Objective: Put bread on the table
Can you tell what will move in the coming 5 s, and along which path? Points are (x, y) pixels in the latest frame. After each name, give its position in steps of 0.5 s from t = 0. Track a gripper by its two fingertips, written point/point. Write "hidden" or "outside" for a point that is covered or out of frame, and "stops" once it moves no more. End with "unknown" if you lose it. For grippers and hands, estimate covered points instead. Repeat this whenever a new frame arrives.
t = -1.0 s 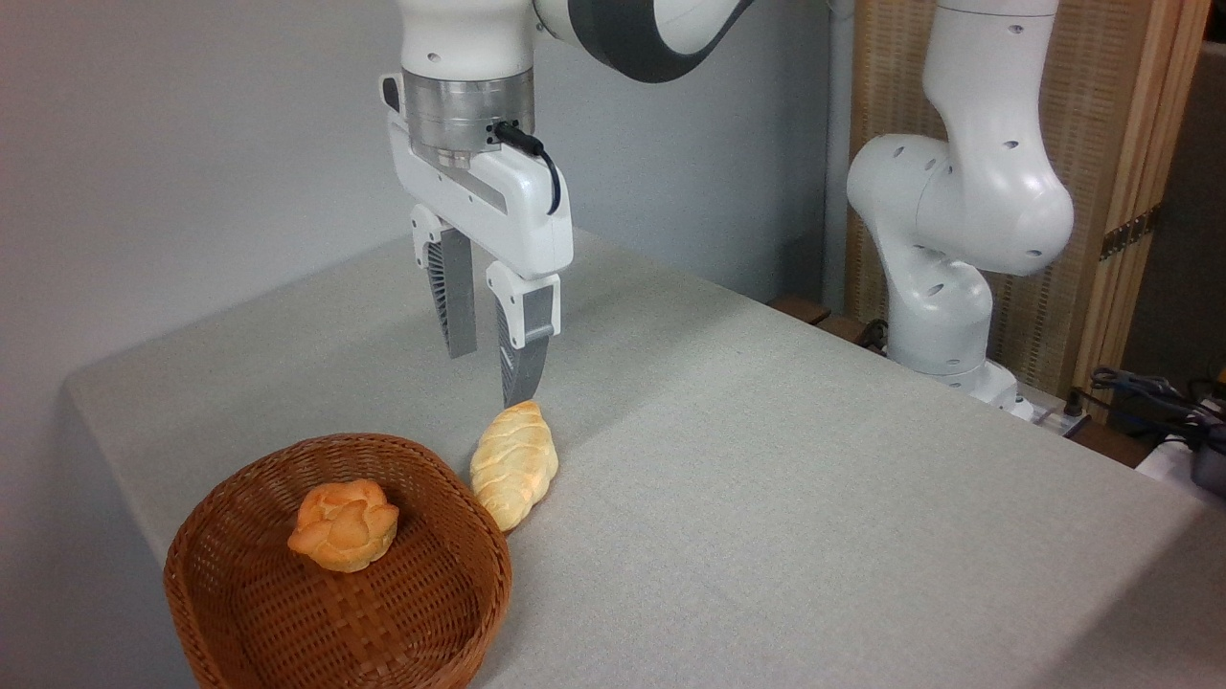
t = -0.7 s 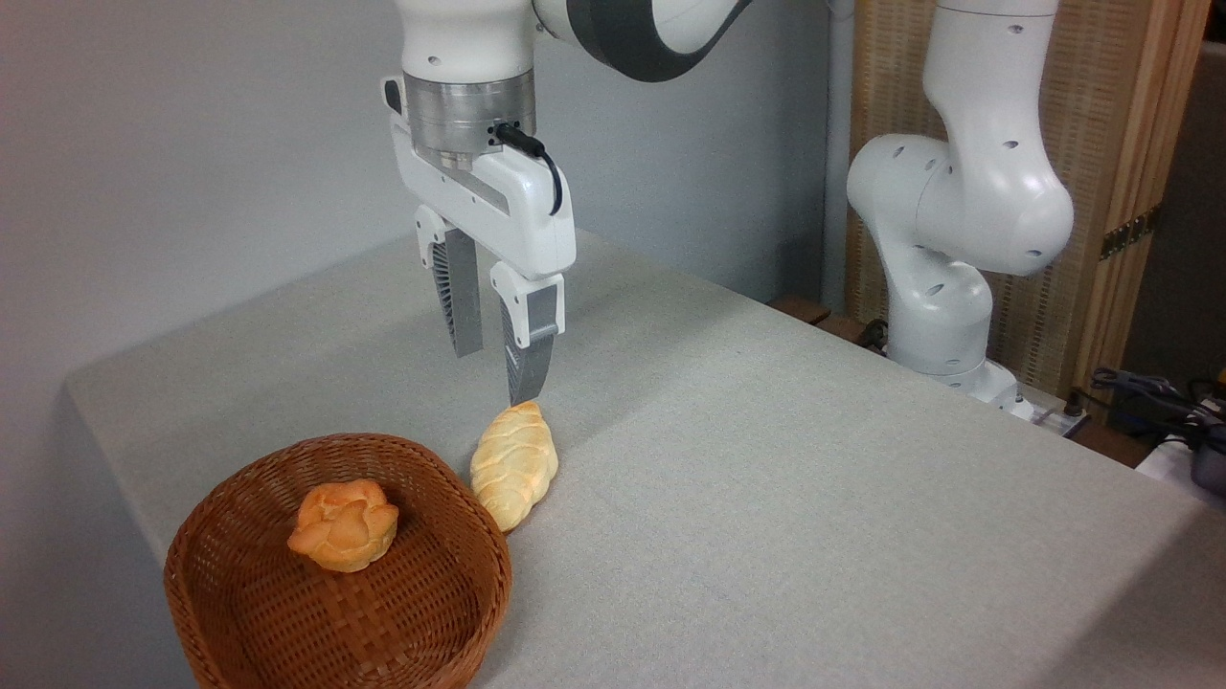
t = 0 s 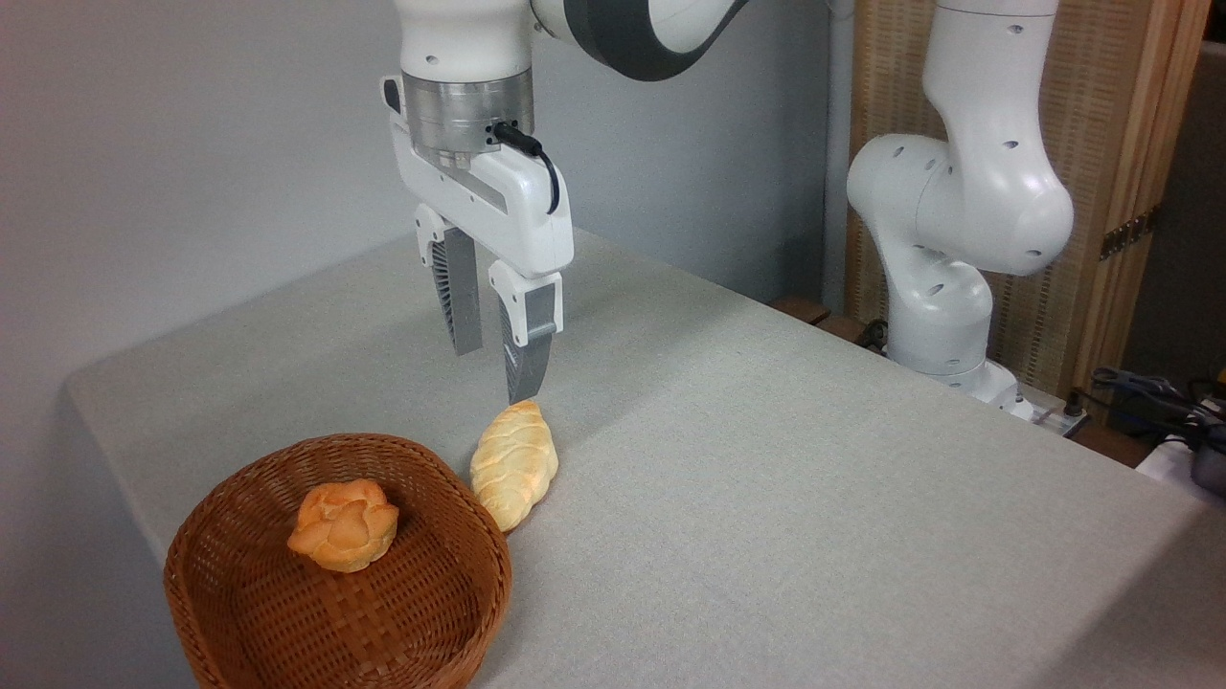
round golden bread roll: (345, 524) (345, 524) (345, 524) (345, 524) (345, 524) (341, 524) (342, 527) (344, 532) (344, 498) (391, 431) (484, 403)
robot gripper: (467, 350)/(523, 400) (466, 348)/(521, 398) (469, 362)/(525, 411) (442, 371)/(496, 423) (366, 428)/(417, 485) (328, 490)/(368, 542) (329, 502)/(363, 552) (334, 511)/(359, 550) (336, 476)/(357, 506) (379, 408)/(404, 436) (465, 382)/(495, 409)

